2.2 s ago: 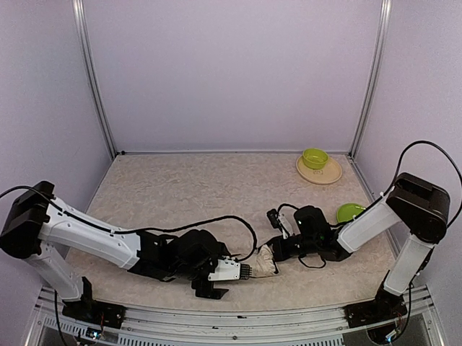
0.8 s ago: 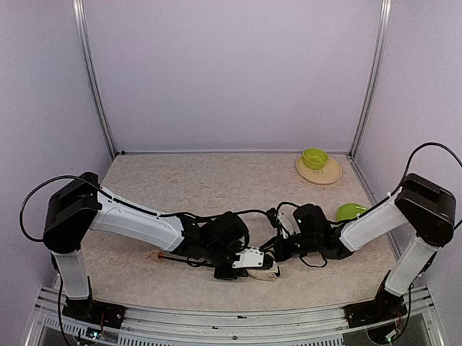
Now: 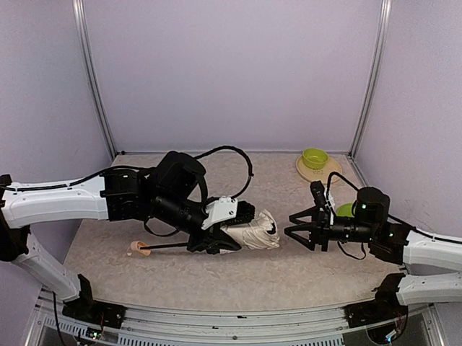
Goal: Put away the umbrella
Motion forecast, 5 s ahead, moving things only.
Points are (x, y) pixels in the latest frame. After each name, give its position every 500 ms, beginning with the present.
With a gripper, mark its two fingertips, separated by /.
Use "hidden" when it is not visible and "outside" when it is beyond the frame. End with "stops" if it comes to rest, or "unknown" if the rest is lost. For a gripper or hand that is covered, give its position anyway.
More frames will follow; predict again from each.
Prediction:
beige folding umbrella: (225, 236) (227, 231) (228, 226) (225, 221) (224, 244) (227, 271) (224, 274) (229, 282) (228, 282) (221, 269) (218, 260)
robot's left gripper: (240, 238)/(239, 247) (241, 227)/(240, 236) (242, 228)/(242, 237) (237, 220)/(238, 228) (239, 252)/(244, 258) (238, 256)/(247, 278) (238, 250)/(244, 280) (238, 249)/(245, 277) (240, 273)/(245, 282) (237, 250)/(239, 254) (225, 236)/(227, 240)
robot's right gripper: (285, 231)/(290, 219) (261, 247)/(260, 225) (242, 237)/(242, 219) (251, 227)/(251, 227) (256, 264)/(256, 263) (256, 273)/(257, 273) (256, 275)/(256, 274) (254, 273)/(254, 273) (257, 276)/(257, 276) (254, 269)/(255, 269) (238, 262)/(238, 262)

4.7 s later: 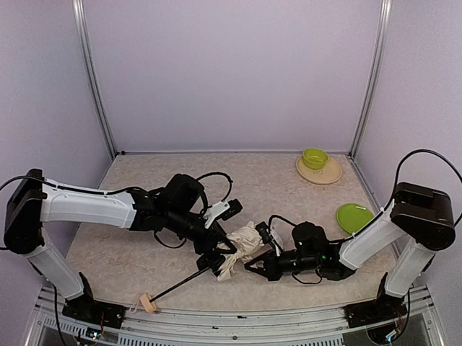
beige folding umbrella: (218, 262) (218, 260) (233, 268) (244, 261) (236, 263) (230, 265) (232, 265) (234, 263) (235, 262) (232, 250) (225, 233)
robot's left gripper: (232, 244)/(234, 247) (230, 241)/(232, 245) (252, 248)/(255, 253) (263, 247)/(267, 255) (249, 249)/(257, 275) (232, 253)/(240, 279) (232, 256)/(246, 279) (240, 252)/(256, 272) (246, 259)/(250, 265) (241, 253)/(244, 258) (231, 230)/(234, 234)
robot's right gripper: (246, 267)/(246, 267) (242, 266)/(242, 266) (254, 269)/(254, 269) (266, 262)/(266, 262) (260, 259)/(260, 259) (257, 259)/(258, 259) (256, 259)/(256, 259) (257, 261)/(257, 261) (256, 262)/(256, 262) (264, 262)/(265, 262) (267, 258)/(267, 258)

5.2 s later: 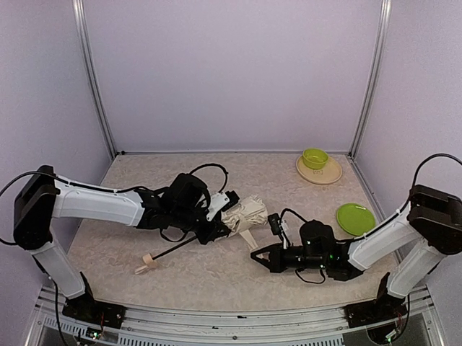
beige folding umbrella: (219, 227) (231, 242) (239, 254) (241, 258) (239, 258) (238, 257) (239, 261) (242, 272) (241, 274) (240, 276) (240, 278)
robot's left gripper: (224, 225)/(227, 229) (240, 239)/(243, 245) (249, 251)/(251, 257) (249, 260)/(251, 267) (246, 259)/(248, 265) (243, 255)/(245, 261) (245, 259)/(246, 265) (250, 271)/(250, 277) (247, 274)/(248, 280) stops
robot's right gripper: (252, 257)/(252, 257) (251, 247)/(251, 247) (261, 244)/(261, 244) (260, 252)/(261, 252) (255, 246)/(258, 248) (250, 240)/(254, 243) (253, 229)/(256, 231) (256, 224)/(259, 226) (266, 247)/(270, 243) (263, 262)/(265, 258) (259, 262)/(259, 262)

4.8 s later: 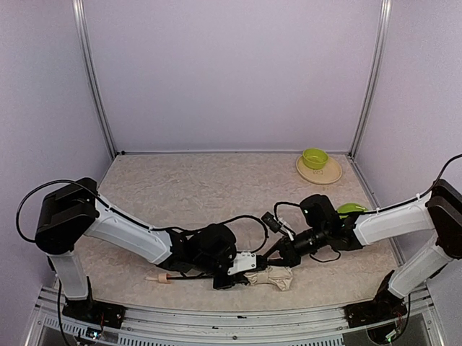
beige folding umbrella: (240, 277) (240, 279) (237, 258) (231, 217) (230, 197) (232, 186) (252, 190) (267, 158) (275, 221) (262, 236) (244, 228)
robot's left gripper: (247, 275)/(248, 282) (245, 277)/(245, 284) (242, 274)/(242, 281) (231, 235)/(233, 241) (238, 198)/(240, 206) (241, 198)/(243, 206) (227, 208)/(235, 242) (197, 192)/(217, 218) (192, 190)/(214, 214) (191, 189)/(213, 213) (180, 192)/(204, 210)
robot's right gripper: (261, 262)/(261, 262) (263, 265)/(267, 264) (271, 258)/(277, 254) (293, 215)/(304, 199) (256, 196)/(259, 165) (230, 171)/(228, 158) (241, 179)/(241, 172) (258, 144)/(263, 139) (262, 203)/(266, 199) (250, 230)/(254, 225) (230, 222)/(232, 217)

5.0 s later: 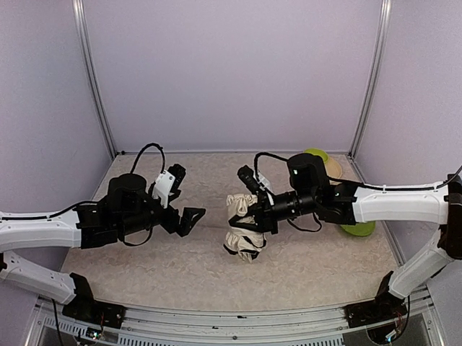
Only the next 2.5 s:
beige folding umbrella: (244, 227) (239, 243) (244, 241) (248, 239) stops
robot's left gripper: (180, 192)/(204, 210) (178, 195)/(202, 211) (197, 227)/(218, 241) (216, 235)/(236, 250) (214, 220)/(233, 233) (127, 169)/(152, 165)
robot's right gripper: (230, 222)/(232, 217) (226, 233)/(228, 232) (234, 232)/(242, 234) (239, 221)/(257, 222) (257, 187)/(278, 183) (332, 172)/(358, 170)

